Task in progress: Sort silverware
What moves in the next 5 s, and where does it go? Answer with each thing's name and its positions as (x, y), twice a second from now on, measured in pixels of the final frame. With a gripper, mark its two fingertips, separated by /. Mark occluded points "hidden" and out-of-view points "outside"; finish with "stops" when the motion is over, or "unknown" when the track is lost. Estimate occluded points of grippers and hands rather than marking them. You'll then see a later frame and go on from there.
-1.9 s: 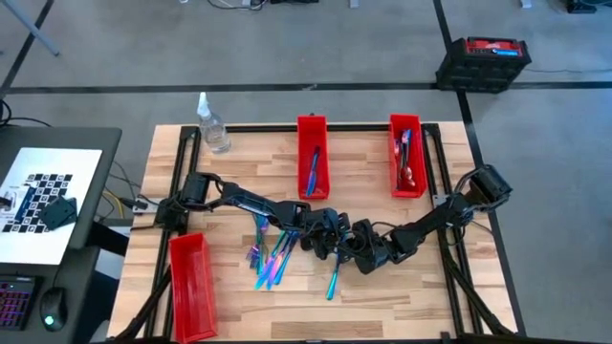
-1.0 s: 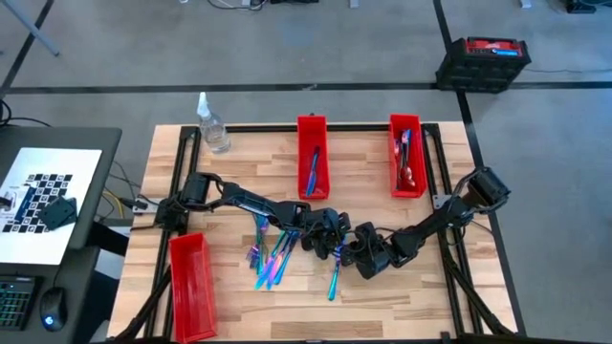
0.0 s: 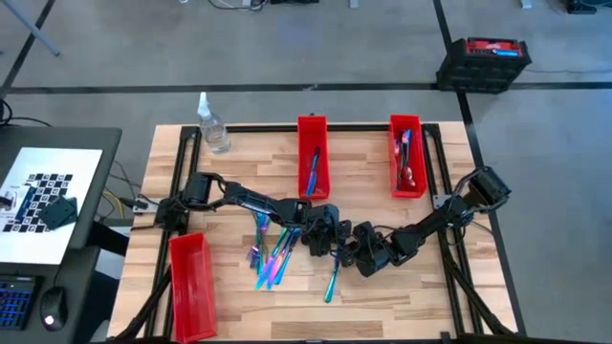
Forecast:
iridescent knife: (336, 269) (335, 270) (337, 270) (346, 261) (334, 224) (312, 187) hidden hidden (306, 170) stops
left gripper: (341, 244)/(337, 248) (340, 245)/(337, 248) (337, 246)/(335, 248) (329, 241)/(327, 243) (317, 217)/(315, 219) (306, 185)/(304, 187) (310, 182)/(308, 184) (308, 183)/(304, 185) (299, 197)/(293, 204) (275, 236)/(270, 249) (274, 243)/(268, 256)
right gripper: (338, 259)/(338, 263) (336, 258)/(338, 263) (337, 257)/(341, 264) (352, 254)/(357, 266) (366, 250)/(373, 264) (367, 251)/(374, 264) (368, 252)/(375, 265) (367, 252)/(374, 266) (352, 248)/(358, 262) (317, 238)/(319, 251) (291, 240)/(297, 246)

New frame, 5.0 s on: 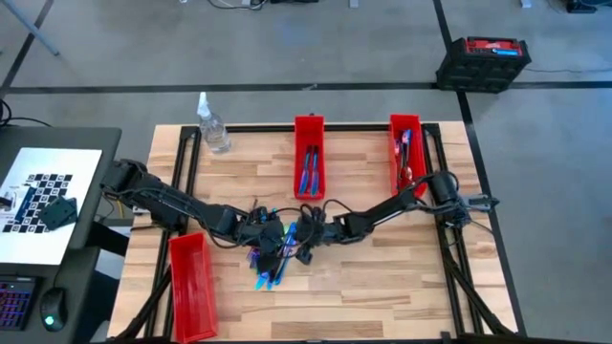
iridescent knife: (289, 252) (295, 263) (305, 261) (312, 253) (315, 251) (316, 249) (316, 249) (319, 251) (333, 255) stops
left gripper: (274, 243)/(268, 256) (274, 245)/(269, 258) (287, 254)/(281, 268) (295, 258)/(289, 271) (304, 254)/(297, 268) (308, 238)/(301, 251) (316, 234)/(308, 246) (318, 238)/(311, 248) stops
right gripper: (291, 240)/(297, 246) (301, 251)/(304, 253) (310, 250)/(313, 252) (313, 245)/(316, 247) (314, 243)/(318, 245) (319, 240)/(324, 247) (317, 238)/(321, 245) (318, 240)/(322, 242) (321, 246)/(324, 247) stops

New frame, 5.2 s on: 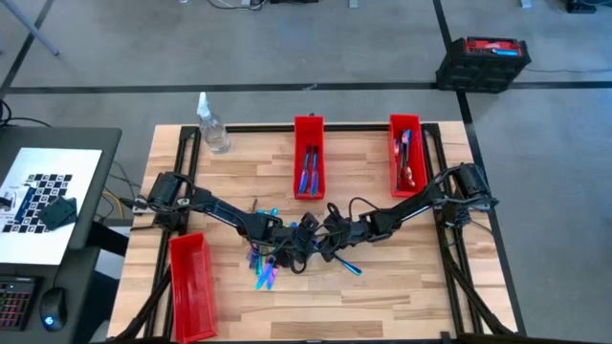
iridescent knife: (335, 255) (335, 255) (332, 256) (331, 257) (327, 247) (308, 216) hidden hidden hidden (300, 168) (300, 168)
left gripper: (320, 242)/(313, 250) (321, 243)/(315, 249) (323, 244)/(320, 247) (322, 243)/(320, 245) (314, 236)/(312, 238) (296, 208)/(294, 210) (295, 186)/(293, 188) (308, 185)/(306, 187) (289, 205)/(286, 212) (271, 225)/(267, 238) (262, 240)/(257, 253)
right gripper: (322, 247)/(325, 248) (322, 247)/(325, 248) (323, 247)/(326, 248) (323, 243)/(329, 250) (337, 238)/(343, 249) (357, 233)/(363, 245) (357, 236)/(362, 248) (354, 241)/(360, 253) (336, 240)/(341, 253) (318, 240)/(322, 252) (293, 242)/(299, 250)

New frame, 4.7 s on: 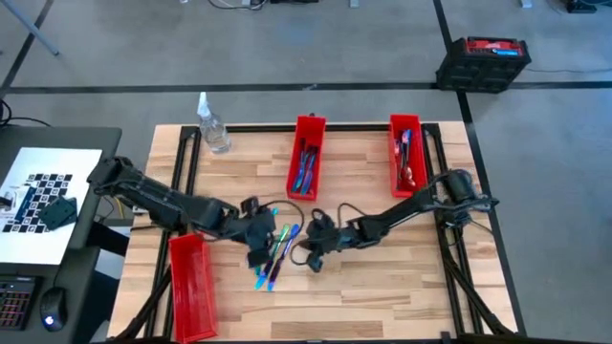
iridescent knife: (282, 257) (282, 257) (294, 266) (333, 262) hidden hidden hidden hidden (338, 260) stops
left gripper: (263, 236)/(258, 249) (262, 243)/(256, 256) (269, 247)/(263, 261) (285, 258)/(279, 271) (305, 261)/(299, 274) (326, 262)/(320, 276) (334, 265)/(327, 278) (339, 269)/(332, 280) (344, 272)/(336, 282) stops
right gripper: (304, 241)/(309, 252) (285, 243)/(292, 248) (298, 253)/(301, 255) (327, 253)/(330, 256) (343, 256)/(346, 259) (355, 259)/(358, 262) (354, 262)/(357, 265) (350, 264)/(352, 267) (345, 266)/(348, 269) (342, 267)/(345, 270) (340, 268)/(343, 270)

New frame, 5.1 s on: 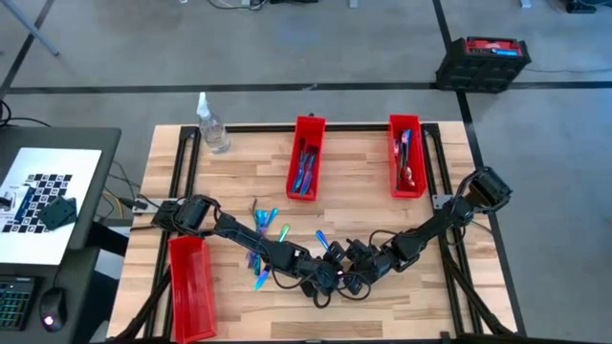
right gripper: (339, 268)/(342, 270) (338, 268)/(340, 270) (338, 271)/(340, 274) (338, 272)/(340, 275) (340, 273)/(342, 276) (340, 273)/(343, 276) (340, 272)/(344, 278) (341, 272)/(347, 282) (343, 274)/(349, 286) (342, 278)/(348, 290) (336, 280)/(341, 290)

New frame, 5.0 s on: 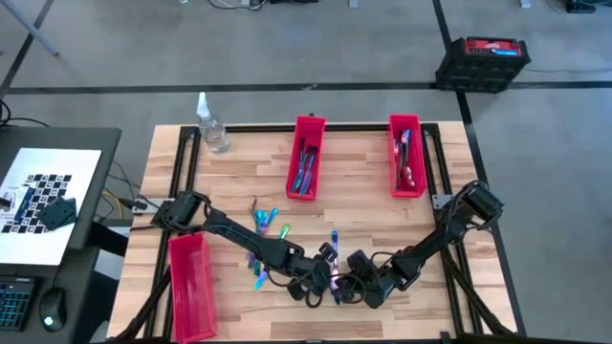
left gripper: (332, 272)/(323, 284) (332, 272)/(323, 284) (338, 276)/(331, 287) (340, 277)/(333, 288) (341, 278)/(335, 289) (342, 279)/(336, 290) (344, 278)/(336, 289) stops
right gripper: (336, 280)/(341, 290) (334, 277)/(339, 286) (336, 278)/(339, 282) (336, 279)/(340, 283) (336, 280)/(340, 283) (337, 281)/(341, 284) (338, 281)/(342, 284) (342, 279)/(346, 283) (347, 277)/(351, 282) stops

